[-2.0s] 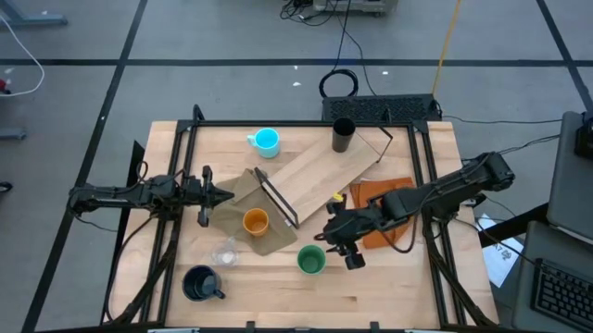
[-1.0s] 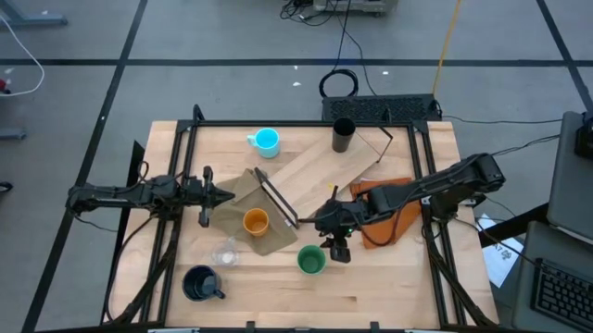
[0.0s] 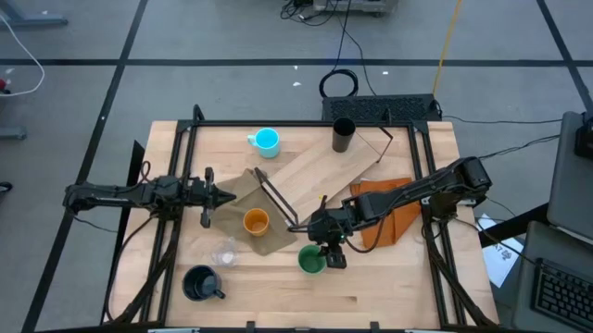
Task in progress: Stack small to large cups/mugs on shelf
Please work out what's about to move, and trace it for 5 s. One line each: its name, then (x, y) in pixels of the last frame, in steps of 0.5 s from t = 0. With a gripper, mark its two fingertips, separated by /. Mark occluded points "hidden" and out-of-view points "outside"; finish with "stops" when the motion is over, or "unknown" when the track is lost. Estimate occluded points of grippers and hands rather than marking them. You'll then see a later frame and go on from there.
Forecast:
green cup: (311, 260) (311, 260) (318, 263) (321, 251) (322, 228) (322, 203) (321, 184) (321, 170) (321, 171) (324, 181) (331, 177)
robot's right gripper: (317, 256)/(315, 247) (315, 257)/(314, 247) (315, 255)/(314, 251) (318, 248)/(318, 248) (328, 207)/(328, 207) (324, 192)/(324, 192) (330, 169)/(330, 169) (330, 162)/(330, 162) (329, 161)/(329, 161) (331, 169)/(331, 169) (340, 185)/(340, 185)

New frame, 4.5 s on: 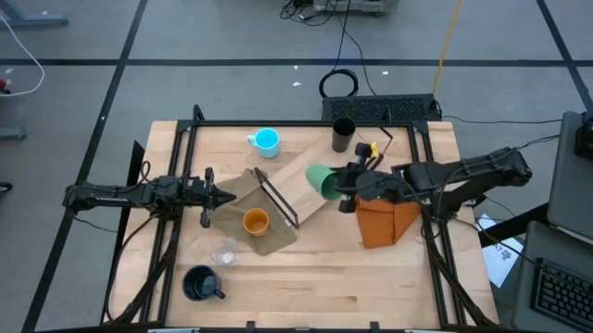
green cup: (324, 181) (331, 177) (337, 173) (332, 160) (329, 151) (321, 144) (323, 141) (319, 144) (317, 146) stops
robot's right gripper: (331, 169)/(331, 169) (340, 185)/(340, 185) (341, 164)/(341, 164) (332, 150)/(332, 150) (333, 135)/(333, 135) (322, 132)/(322, 132) (324, 129)/(324, 129) (319, 132)/(319, 132) (316, 133)/(316, 133) stops

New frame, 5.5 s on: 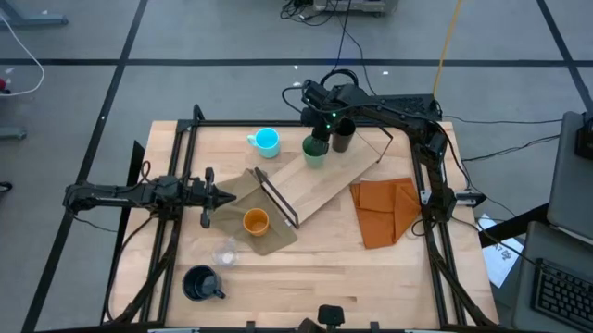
robot's right gripper: (314, 139)/(314, 139) (315, 140)/(315, 140) (315, 141)/(316, 139) (315, 142)/(316, 138) (315, 139)/(316, 133) (309, 131)/(310, 125) (293, 140)/(293, 133) (309, 178)/(307, 168) (351, 206)/(349, 196) (352, 219)/(351, 210) (354, 218)/(354, 210)

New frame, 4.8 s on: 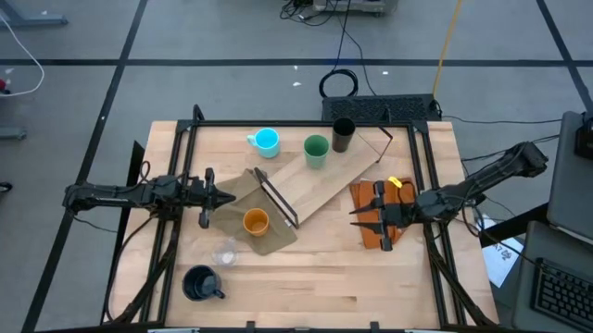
robot's left gripper: (236, 198)/(236, 199) (236, 198)/(236, 199) (236, 198)/(236, 199) (236, 198)/(236, 199) (236, 199)/(235, 200) (234, 188)/(232, 198) (229, 178)/(226, 192) (246, 191)/(246, 202) (248, 199)/(248, 210) (249, 203)/(250, 213) (250, 208)/(251, 218)
robot's right gripper: (351, 223)/(350, 214) (373, 195)/(374, 187) (374, 178)/(377, 171) (366, 185)/(367, 179) (366, 192)/(365, 186) stops

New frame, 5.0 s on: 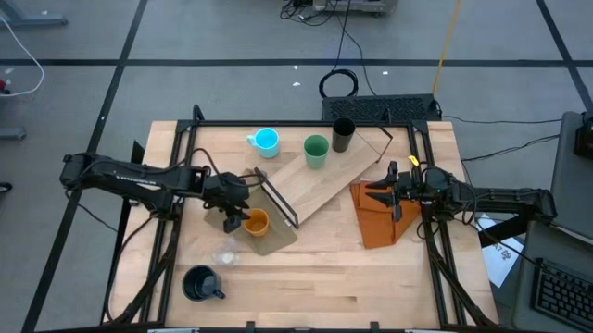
orange cup: (256, 222) (256, 222) (255, 222) (252, 225) (248, 222) (244, 209) (246, 183) (262, 154) (274, 143) (276, 148) (280, 154)
robot's left gripper: (250, 208)/(251, 218) (252, 209)/(253, 219) (253, 212)/(254, 222) (254, 213)/(254, 213) (252, 213)/(252, 213) (246, 198)/(246, 199) (245, 167)/(245, 167) (264, 135)/(264, 135) (276, 129)/(276, 129) (280, 139)/(280, 139) (284, 141)/(284, 141)

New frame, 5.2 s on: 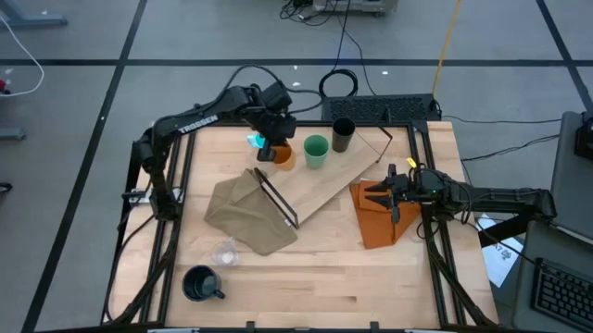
orange cup: (282, 156) (284, 163) (284, 166) stops
robot's left gripper: (286, 145)/(286, 146) (288, 152)/(288, 152) (290, 155)/(290, 155) (290, 157)/(290, 157) (290, 157)/(290, 157) (291, 158)/(290, 158) (289, 157)/(289, 158) (290, 157)/(289, 159) (289, 154)/(287, 162) (291, 150)/(289, 159) (290, 129)/(289, 140)

